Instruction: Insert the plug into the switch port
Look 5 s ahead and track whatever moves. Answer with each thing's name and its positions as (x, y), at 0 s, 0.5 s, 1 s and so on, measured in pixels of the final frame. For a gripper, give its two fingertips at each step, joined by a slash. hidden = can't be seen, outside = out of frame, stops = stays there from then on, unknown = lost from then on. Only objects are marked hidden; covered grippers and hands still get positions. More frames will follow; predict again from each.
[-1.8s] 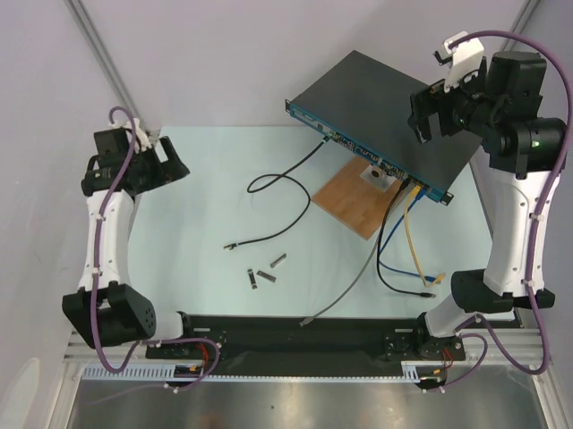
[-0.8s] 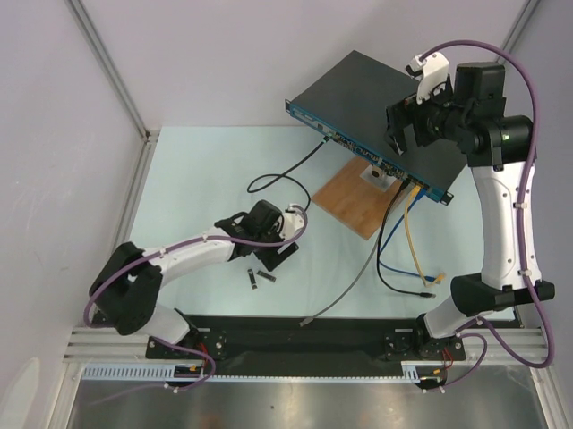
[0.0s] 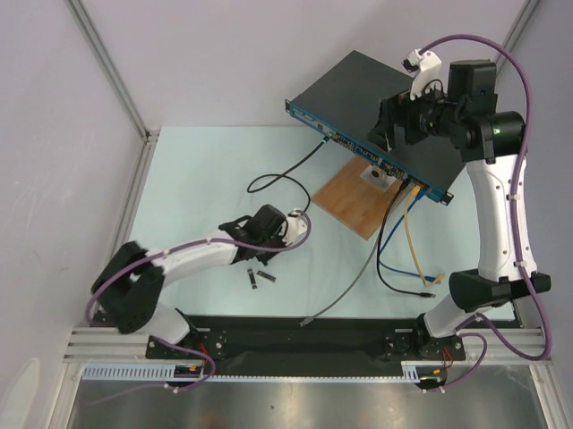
small metal transceiver plug: hidden hidden (264, 182) (279, 205) (294, 223) (298, 228) (295, 225) (287, 201) (281, 191) stops
robot's left gripper: (271, 251)/(271, 251) (256, 190)/(256, 190) (257, 181)/(257, 181) (276, 214)/(276, 214) (287, 227)/(287, 227) (291, 234)/(291, 234) (289, 228)/(290, 232) (260, 190)/(273, 215) (262, 189)/(272, 210) (268, 188)/(276, 202) (274, 193)/(276, 198)
robot's right gripper: (368, 136)/(397, 122) (322, 131)/(340, 128) (290, 157)/(305, 147) (302, 209)/(310, 176) (296, 217)/(298, 191) (296, 229)/(297, 208) (297, 226)/(297, 225) (297, 189)/(297, 189) (287, 186)/(287, 186) (284, 189)/(284, 189) (284, 192)/(284, 192)

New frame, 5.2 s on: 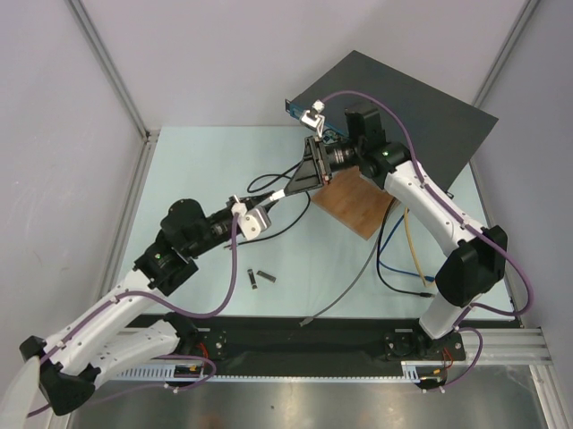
small metal transceiver plug: (279, 194) (304, 193) (335, 182) (343, 174) (349, 165) (352, 167) hidden hidden hidden hidden hidden
robot's left gripper: (276, 195)/(277, 198) (296, 197)/(298, 200) (328, 186)/(331, 188) (337, 181)/(340, 182) (344, 172)/(346, 173) (348, 174)/(350, 175) (353, 168)/(355, 170) (347, 166)/(349, 167) stops
robot's right gripper: (284, 191)/(285, 192) (329, 137)/(338, 136) (433, 121)/(454, 127) (471, 157)/(486, 177) (458, 164)/(466, 185) (448, 164)/(453, 181) stops

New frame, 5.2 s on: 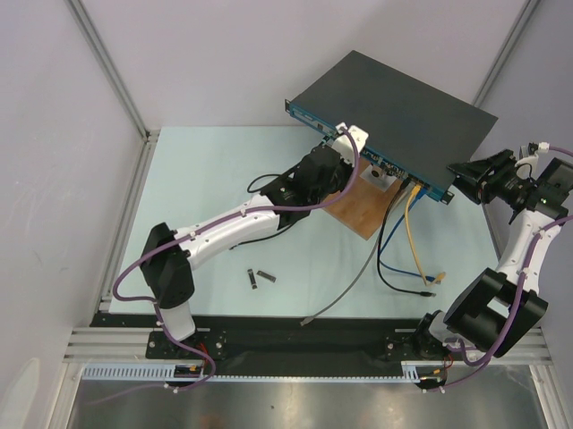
robot's left gripper: (348, 163)/(351, 165) (348, 166)/(350, 168) (349, 165)/(352, 166) (352, 161)/(355, 163) (356, 156)/(358, 158) (355, 153)/(364, 159) (342, 156)/(349, 161) (348, 158)/(351, 160) (354, 152)/(356, 153) stops

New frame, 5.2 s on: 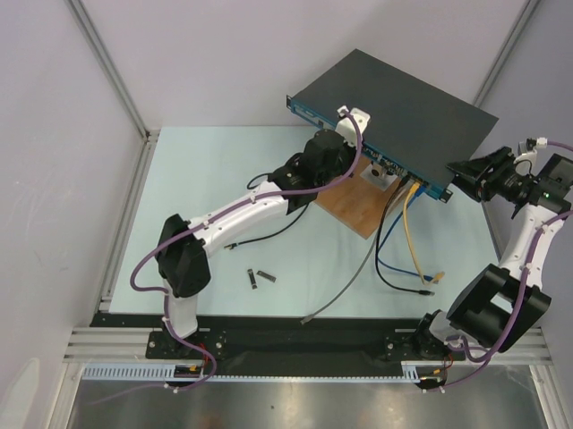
small metal transceiver plug: (266, 276) (266, 276) (266, 276) (266, 276) (265, 275) (265, 273) (267, 269) (293, 227) (302, 155) (306, 148) (305, 147)
robot's left gripper: (353, 147)/(358, 149) (332, 162)/(347, 174) (285, 209)/(292, 231) (281, 267)/(277, 284) (278, 272)/(273, 284) (276, 272)/(273, 278) (274, 274)/(273, 276) (303, 231)/(303, 233) (301, 138)/(302, 138) (299, 138)/(300, 137) (297, 136)/(298, 135)
robot's right gripper: (448, 166)/(450, 178) (447, 167)/(449, 178) (464, 156)/(475, 170) (478, 155)/(501, 164) (474, 162)/(500, 168) (473, 159)/(499, 164) (465, 155)/(491, 159) (447, 144)/(471, 145) (378, 149)/(404, 134) (317, 165)/(341, 142) (304, 166)/(324, 146)

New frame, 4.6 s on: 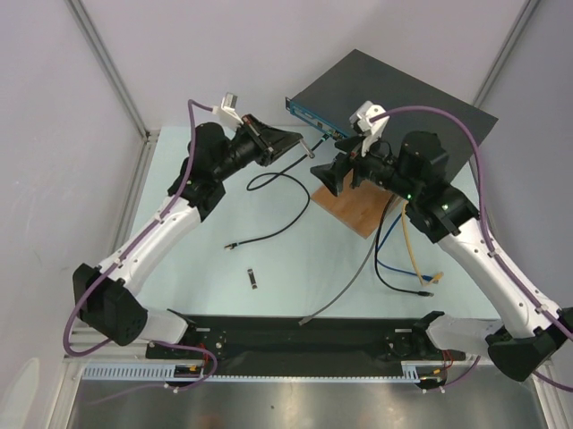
small metal transceiver plug: (306, 147) (305, 147) (314, 158) (323, 169) (322, 201) (318, 216) (315, 219) (315, 218) (330, 198) (343, 178) hidden
robot's left gripper: (299, 137)/(299, 136) (297, 136)/(297, 135) (297, 141)/(299, 136) (274, 143)/(284, 161) (308, 217)/(307, 235) (310, 211)/(309, 229) (312, 214)/(311, 226) (312, 216)/(312, 220) (323, 201)/(324, 205) (337, 184)/(340, 186) (345, 181)/(348, 183)
robot's right gripper: (313, 166)/(336, 143) (303, 164)/(322, 146) (310, 151)/(311, 151) (330, 175)/(330, 175) (330, 211)/(330, 211) (325, 220)/(325, 220) (322, 223)/(322, 222) (322, 222)/(322, 222) (350, 164)/(362, 157) (465, 133)/(484, 148) (468, 160)/(475, 182)

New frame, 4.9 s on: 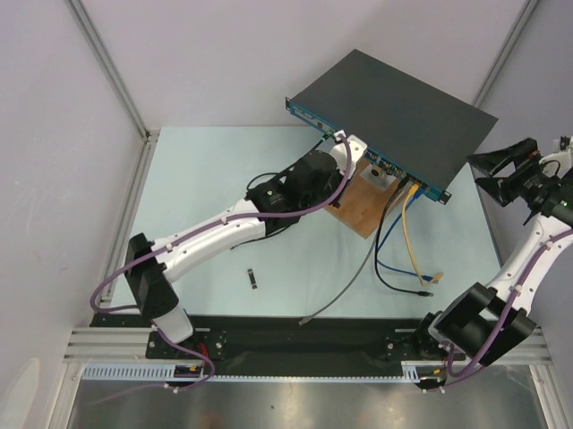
robot's left gripper: (345, 180)/(348, 182) (351, 178)/(354, 180) (351, 173)/(354, 175) (351, 170)/(354, 172) (352, 171)/(355, 173) (352, 167)/(355, 169) (352, 165)/(355, 167) (353, 165)/(356, 167) (358, 160)/(361, 161) (359, 155)/(365, 159) (346, 153)/(357, 161)
robot's right gripper: (469, 157)/(478, 179) (457, 165)/(461, 185) (452, 166)/(454, 176) stops

